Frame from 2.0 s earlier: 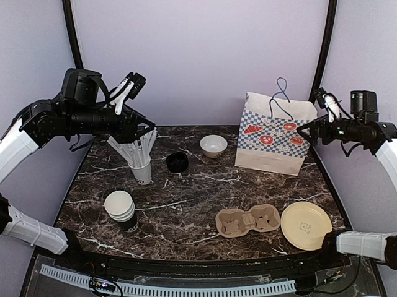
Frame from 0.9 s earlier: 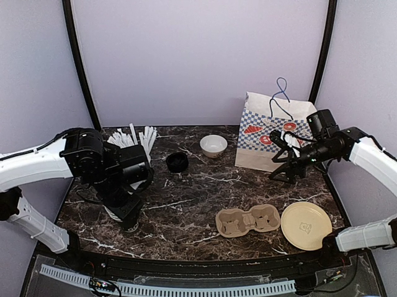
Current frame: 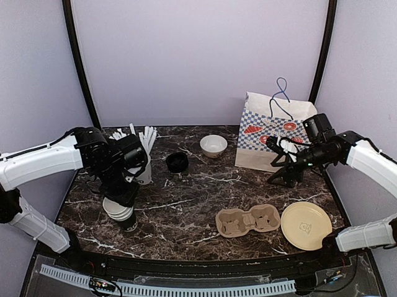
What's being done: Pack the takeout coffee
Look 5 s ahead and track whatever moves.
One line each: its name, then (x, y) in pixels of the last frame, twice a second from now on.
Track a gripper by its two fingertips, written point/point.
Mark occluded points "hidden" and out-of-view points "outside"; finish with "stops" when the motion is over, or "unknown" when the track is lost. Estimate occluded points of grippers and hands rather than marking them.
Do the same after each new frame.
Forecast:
single black paper cup: (120, 211) (115, 205) (94, 180) (96, 179) (89, 173) (92, 174) (93, 177) (99, 179) (96, 176) (103, 185) (126, 190)
stack of black paper cups: (122, 215) (117, 209) (95, 184) (98, 182) (91, 176) (94, 177) (95, 180) (102, 183) (99, 180) (106, 189) (131, 194)
robot's left gripper: (127, 203)/(132, 205) (121, 196)/(122, 196) (102, 172)/(103, 173) (101, 167)/(102, 167) (97, 164)/(98, 164) (100, 162)/(101, 162) (101, 169)/(102, 169) (100, 168)/(101, 168) (104, 162)/(104, 162) (108, 173)/(108, 173) (129, 178)/(130, 178)
robot's right gripper: (268, 182)/(272, 165) (267, 183)/(271, 166) (266, 184)/(269, 167) (263, 184)/(266, 168) (261, 186)/(263, 170) (259, 187)/(261, 171) (258, 188)/(260, 173) (257, 189)/(259, 174) (255, 192)/(256, 176) (225, 169)/(228, 158) (168, 186)/(173, 168)

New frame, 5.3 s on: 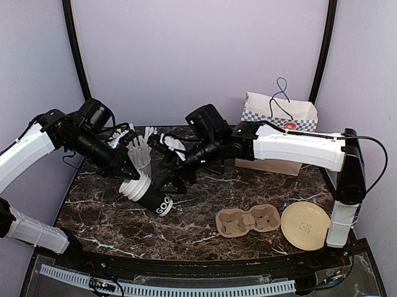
single black paper cup: (143, 192) (143, 190) (151, 192) (152, 191) (147, 190) (153, 181) (161, 171) (188, 198) (193, 205) (194, 209) (195, 212)
stack of black paper cups: (150, 197) (149, 194) (156, 197) (158, 196) (163, 204) (167, 201) (171, 197) stops
robot's left gripper: (138, 178)/(139, 178) (139, 177)/(140, 177) (147, 184)/(147, 185) (150, 185)/(151, 185) (148, 183)/(149, 183) (149, 180)/(150, 180) (159, 169)/(160, 169) (186, 190)/(187, 191) (195, 214)/(195, 215) (201, 211)/(205, 222) (159, 168)/(170, 174)
robot's right gripper: (156, 192)/(159, 168) (149, 185)/(158, 173) (155, 170)/(164, 175) (155, 171)/(163, 178) (157, 180)/(167, 184) (162, 179)/(172, 182) (178, 156)/(188, 159) (222, 134)/(228, 128) (247, 148)/(250, 136) (247, 151)/(250, 140) (247, 152)/(250, 141)

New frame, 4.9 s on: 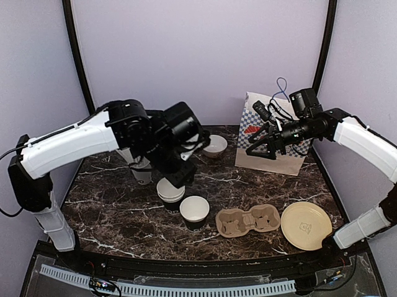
stack of black paper cups: (172, 196) (172, 195) (172, 195) (150, 192) (115, 183) (99, 175) stops
robot's left gripper: (181, 174)/(191, 183) (154, 181)/(167, 185) (158, 183)/(163, 184) (146, 187)/(147, 187) (99, 174)/(100, 174) (86, 168)/(86, 168) (81, 160)/(89, 157) (95, 114)/(102, 113) (116, 137)/(122, 138) (115, 142)/(121, 143) (116, 144)/(122, 145)
robot's right gripper: (247, 152)/(250, 141) (247, 153)/(249, 141) (247, 153)/(249, 142) (246, 153)/(249, 142) (245, 151)/(246, 141) (241, 154)/(244, 142) (219, 176)/(221, 161) (199, 181)/(203, 170) (183, 168)/(185, 156) (180, 173)/(182, 160) (180, 173)/(181, 163)

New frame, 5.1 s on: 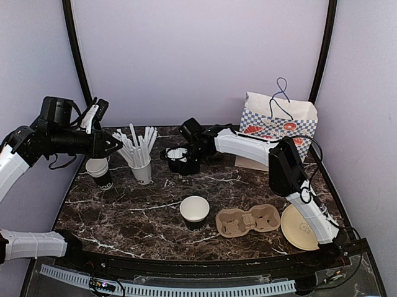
black cup lid: (179, 165) (183, 165) (184, 165) (184, 165) (184, 165) (184, 165) (185, 165) (186, 166) stops
stack of black lids: (180, 162) (184, 163) (184, 163) (184, 162) (185, 161) (196, 165) (206, 167) (209, 167) (212, 166) stops
robot's left gripper: (116, 144)/(122, 145) (115, 145)/(122, 146) (114, 144)/(121, 146) (115, 145)/(121, 146) (116, 146)/(123, 148) (117, 147)/(124, 149) (118, 148)/(124, 149) (119, 148)/(125, 150) (121, 151)/(127, 153) (121, 149)/(127, 152) (131, 107)/(141, 113)
robot's right gripper: (181, 174)/(182, 164) (182, 174)/(183, 167) (182, 172)/(183, 169) (182, 168)/(182, 167) (181, 169)/(181, 167) (191, 174)/(191, 172) (208, 174)/(211, 169) (189, 169)/(191, 159) (187, 176)/(188, 168) (185, 171)/(185, 168) (182, 133)/(184, 126)

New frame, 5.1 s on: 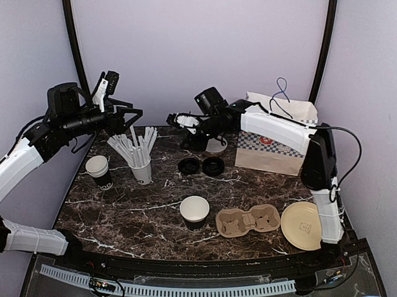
black cup lid: (189, 166) (189, 166) (189, 167) (189, 166) (187, 157) (190, 119) (194, 103) stops
robot's left gripper: (133, 106)/(142, 113) (124, 121)/(133, 127) (123, 127)/(132, 134) (123, 130)/(132, 137) (122, 132)/(131, 138) (128, 113)/(139, 126) (166, 106)/(181, 130) (178, 99)/(195, 123) (183, 95)/(201, 117) (183, 92)/(203, 113) (185, 93)/(204, 112)
robot's right gripper: (182, 148)/(185, 141) (186, 171)/(189, 162) (186, 177)/(189, 169) (187, 177)/(189, 171) (186, 174)/(187, 171) (185, 103)/(185, 103) (198, 99)/(196, 101) (200, 98)/(197, 99) stops

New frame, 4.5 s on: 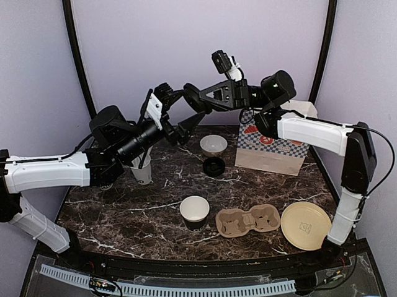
black cup lid: (197, 99) (196, 102) (192, 109) (189, 166) (192, 192) (194, 203) (193, 206) (197, 207) stops
robot's left gripper: (183, 92)/(203, 113) (185, 93)/(204, 112) (183, 100)/(198, 118) (182, 168)/(192, 183) (187, 186)/(197, 201) (188, 195)/(198, 211) (188, 196)/(197, 212) (191, 197)/(200, 213) (194, 195)/(207, 216) (168, 179)/(185, 197) (176, 200)/(192, 206)
robot's right gripper: (199, 95)/(196, 97) (200, 95)/(195, 98) (226, 101)/(229, 101) (234, 157)/(240, 149) (225, 183)/(230, 178) (224, 188)/(228, 184) (224, 189)/(228, 185) (224, 190)/(228, 186) (224, 191)/(228, 188) (224, 196)/(228, 193) (219, 209)/(222, 209)

